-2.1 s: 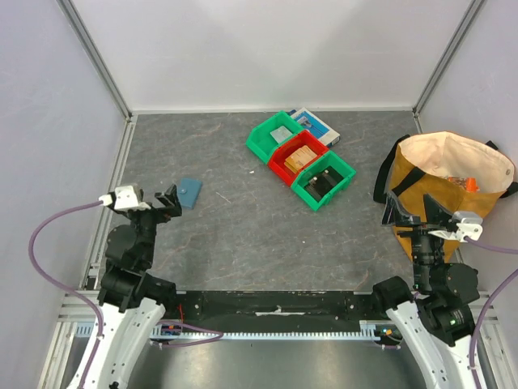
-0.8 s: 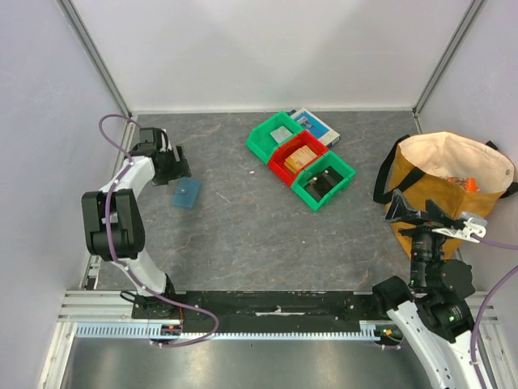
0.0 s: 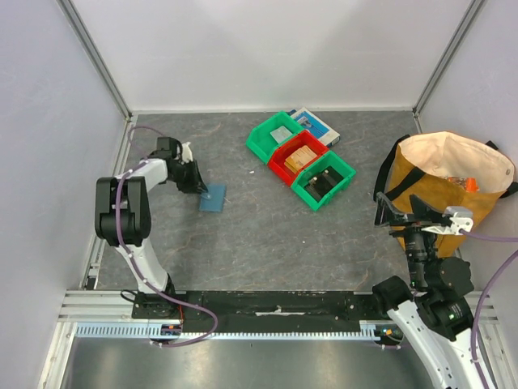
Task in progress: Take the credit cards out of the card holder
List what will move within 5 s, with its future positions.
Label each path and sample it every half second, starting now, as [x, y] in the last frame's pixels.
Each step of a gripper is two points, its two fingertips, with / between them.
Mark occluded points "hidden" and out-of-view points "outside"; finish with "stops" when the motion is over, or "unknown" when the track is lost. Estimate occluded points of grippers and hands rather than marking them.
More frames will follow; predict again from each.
blue card holder: [213, 198] [249, 225] [267, 247] [268, 250] [269, 250] [269, 249] stops
robot's left gripper: [204, 192]/[207, 191] [242, 219]/[244, 219] [256, 239]/[257, 239] [257, 245]/[258, 244] [257, 245]/[258, 245] [258, 245]/[259, 244] [256, 245]/[269, 242] [265, 246]/[276, 248] [263, 245]/[274, 248] [264, 245]/[271, 247] [267, 244]/[267, 244]
robot's right gripper: [379, 191]/[408, 192] [324, 203]/[347, 195] [293, 241]/[310, 238] [280, 246]/[294, 247] [275, 251]/[284, 252] [276, 256]/[276, 256] [276, 253]/[276, 253] stops

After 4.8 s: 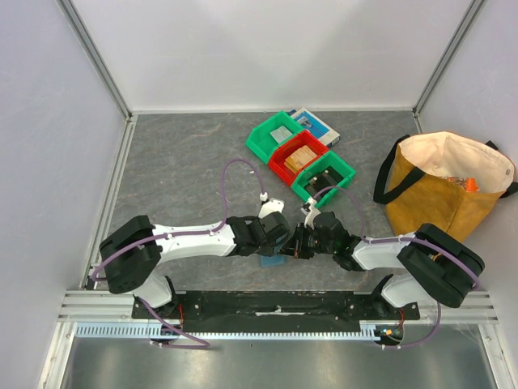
blue card holder: [271, 250] [274, 248] [277, 246] [278, 246] [278, 246] [277, 247] [274, 249] [272, 251] [274, 251] [279, 251] [284, 252]
robot's left gripper: [264, 245]/[270, 247] [266, 242]/[266, 242] [232, 246]/[232, 246] [240, 239]/[263, 241] [256, 236]/[280, 240] [262, 240]/[265, 240] [253, 248]/[253, 248] [248, 248]/[248, 248] stops
robot's right gripper: [279, 253]/[279, 253] [279, 250]/[279, 250] [281, 249]/[286, 249] [286, 236]/[299, 234] [287, 232]/[309, 230] [290, 233]/[313, 229] [276, 240]/[299, 231] [258, 249]/[280, 235] [266, 244]/[288, 230] [283, 230]/[306, 219] [305, 239]/[321, 232]

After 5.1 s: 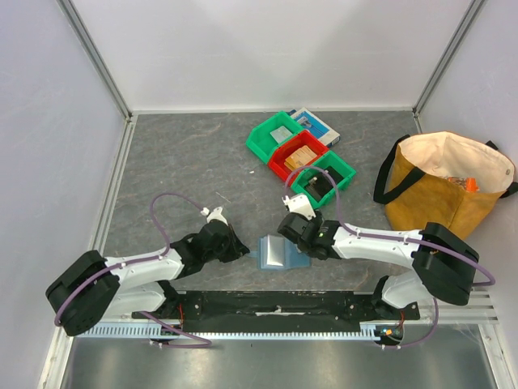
blue card holder: [284, 253] [273, 250] [269, 250] stops
robot's left gripper: [247, 250]/[247, 250] [237, 240]/[237, 240] [225, 234]/[243, 229] [246, 233]/[263, 231] [252, 238]/[264, 237] [262, 242]/[273, 242] [278, 246]/[289, 246] [282, 252]/[292, 252] [269, 240]/[283, 240] [252, 240]/[268, 239] [250, 241]/[265, 240]
robot's right gripper: [303, 240]/[319, 232] [294, 242]/[300, 239] [288, 240]/[290, 239] [287, 239]/[288, 238] [287, 238]/[287, 238] [288, 239]/[288, 239] [295, 229]/[296, 229] [287, 232]/[287, 232] [288, 242]/[288, 242] stops

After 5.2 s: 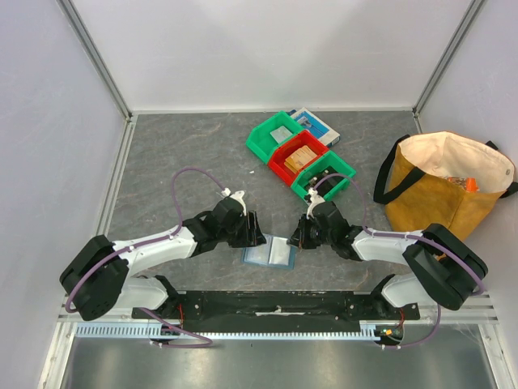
blue card holder: [269, 252] [271, 252] [276, 254] [283, 255] [285, 255] [283, 254] [273, 244] [270, 242] stops
robot's left gripper: [252, 241]/[265, 241] [256, 243]/[268, 242] [268, 244]/[277, 244] [273, 246]/[281, 246] [273, 246]/[282, 246] [271, 246]/[281, 246] [248, 235]/[257, 233] [243, 238]/[252, 236] [237, 249]/[248, 247] [240, 252]/[245, 251] [242, 250]/[242, 250]
robot's right gripper: [288, 242]/[288, 242] [288, 242]/[288, 242] [287, 242]/[287, 242] [283, 239]/[288, 238] [284, 238]/[292, 237] [291, 249]/[291, 249] [271, 231]/[271, 231] [257, 229]/[269, 223] [258, 244]/[273, 233] [256, 247]/[274, 234] [262, 242]/[276, 233]

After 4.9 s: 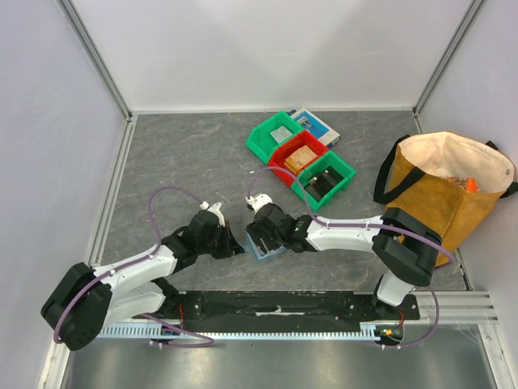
silver credit card: hidden hidden [274, 233] [272, 235] [271, 235] [271, 236] [270, 236] [270, 236] [267, 237] [264, 238] [263, 238]
robot's left gripper: [242, 250]/[242, 250] [241, 251]/[241, 251] [236, 253]/[237, 253] [232, 226]/[246, 225] [250, 232]/[263, 230] [253, 231]/[265, 228] [255, 231]/[266, 226] [258, 232]/[261, 231] [257, 234]/[257, 234] [253, 238]/[256, 236] [257, 236]/[257, 236]
robot's right gripper: [259, 245]/[274, 233] [269, 232]/[278, 226] [282, 225]/[285, 223] [283, 234]/[287, 232] [280, 235]/[283, 233] stops

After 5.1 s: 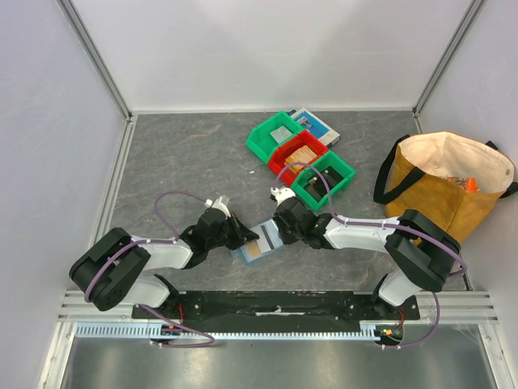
silver credit card: [263, 238] [253, 233] [248, 220] hidden [262, 186] [264, 177] [281, 156] [281, 139] [281, 128] [281, 132] [281, 134]
robot's left gripper: [257, 236]/[257, 236] [248, 235]/[248, 235] [248, 203]/[248, 203] [257, 195]/[257, 195] [264, 187]/[264, 187] [262, 186]/[264, 189] [191, 152]/[210, 152] [183, 157]/[208, 153] stops
robot's right gripper: [280, 235]/[281, 234] [281, 235]/[284, 234] [274, 198]/[294, 192] [272, 180]/[290, 183] [263, 181]/[273, 185] [270, 179]/[270, 179] [288, 156]/[288, 156] [282, 129]/[282, 129] [285, 127]/[285, 127] [283, 123]/[284, 124] [289, 119]/[297, 128]

